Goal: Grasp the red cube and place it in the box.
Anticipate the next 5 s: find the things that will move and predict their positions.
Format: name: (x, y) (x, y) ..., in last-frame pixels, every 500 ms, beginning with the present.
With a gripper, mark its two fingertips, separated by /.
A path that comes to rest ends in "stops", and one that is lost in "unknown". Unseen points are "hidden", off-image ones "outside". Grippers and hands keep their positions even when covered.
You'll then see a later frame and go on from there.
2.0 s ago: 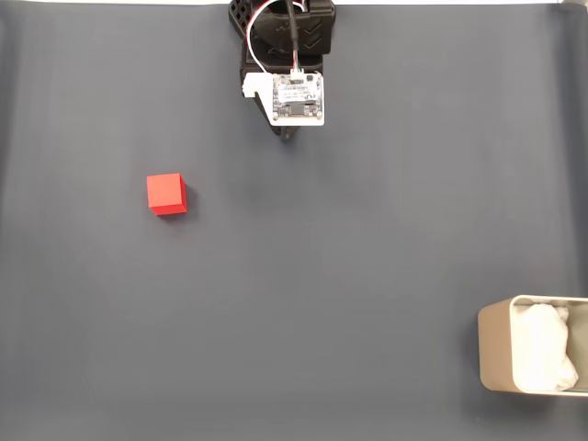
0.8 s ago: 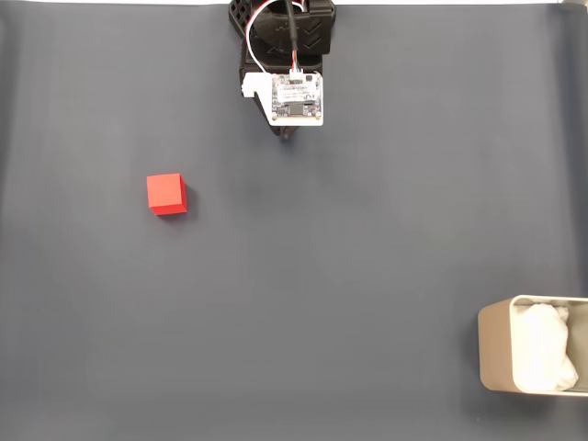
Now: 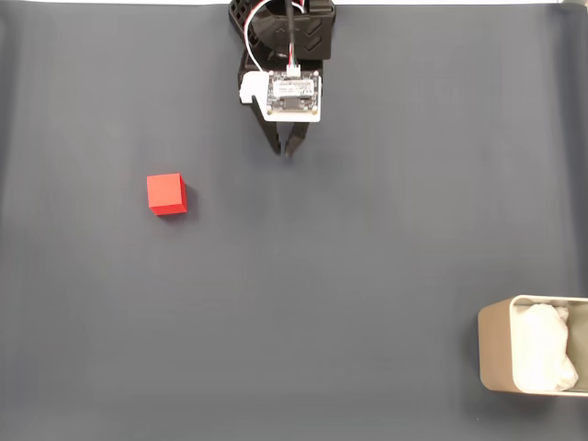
black gripper: (278, 153)/(288, 156) (278, 180)/(288, 182) (257, 168)/(270, 171) (191, 138)/(206, 146) (139, 118)/(187, 149) (115, 120)/(190, 164) (130, 162)/(210, 194) (134, 165)/(215, 200) (131, 176)/(208, 212) (127, 187)/(201, 223) (131, 190)/(204, 227)

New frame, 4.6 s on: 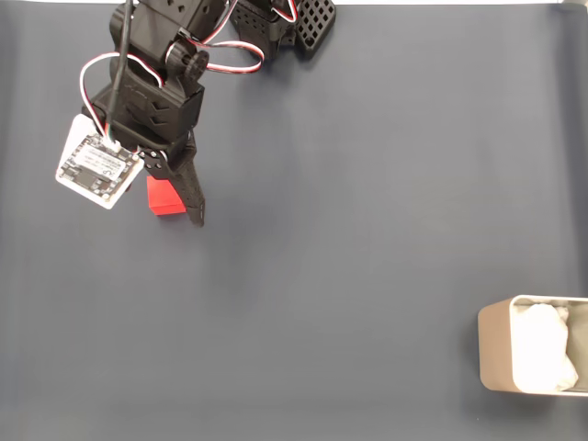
red cube: (167, 194) (167, 194) (167, 194) (170, 193) (176, 194) (180, 196) (188, 200) stops
black gripper: (127, 189)/(199, 225) (132, 190)/(205, 228) (137, 190)/(210, 229) (144, 188)/(216, 223) (153, 186)/(226, 216) (159, 188)/(233, 217) (169, 190)/(245, 219) (159, 190)/(235, 227) (144, 188)/(212, 229) (134, 174)/(201, 219) (143, 181)/(210, 224)

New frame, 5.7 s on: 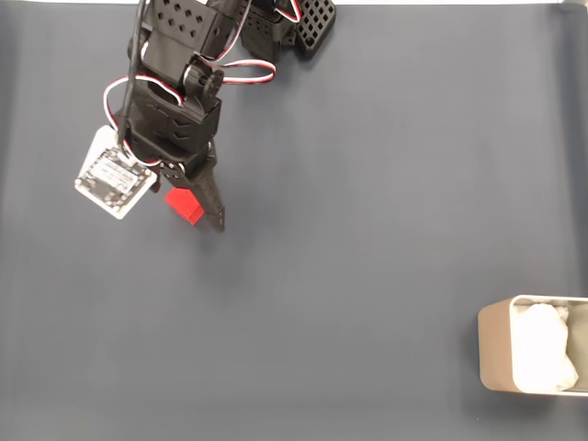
red cube: (188, 200) (188, 200) (188, 200) (188, 200) (188, 200) (189, 201) (190, 202) (232, 213) (283, 227) (379, 252) (477, 291)
black gripper: (155, 191)/(221, 231) (161, 190)/(227, 230) (166, 188)/(233, 229) (172, 186)/(239, 229) (170, 189)/(237, 231) (170, 192)/(228, 228) (171, 194)/(207, 220) (210, 208)/(250, 226) (258, 225)/(308, 234) (352, 254)/(408, 251) (455, 298)/(509, 281)

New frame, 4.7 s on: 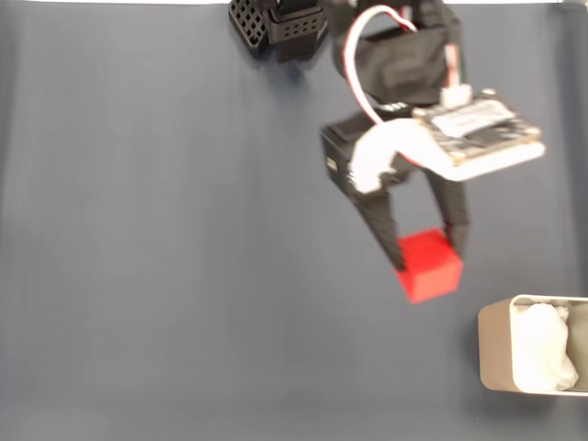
red cube: (428, 266) (510, 308) (545, 321) (580, 334) (576, 336) (575, 337) (545, 336) (527, 332) stops
black gripper: (401, 269)/(458, 259) (491, 318)/(542, 295) (533, 332)/(563, 308) (575, 347)/(584, 321) (569, 349)/(586, 321) (568, 351)/(586, 318) (571, 352)/(586, 300) (577, 356)/(586, 309) (580, 356)/(586, 334) (504, 363)/(519, 359) (320, 309)/(334, 311)

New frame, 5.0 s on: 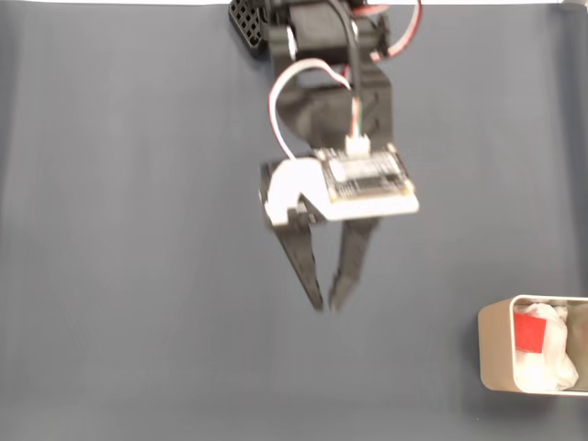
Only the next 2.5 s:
black gripper: (320, 309)/(334, 311) (305, 251)/(317, 253) (291, 194)/(301, 196) (281, 142)/(291, 145) (281, 132)/(289, 136) (281, 134)/(290, 138)

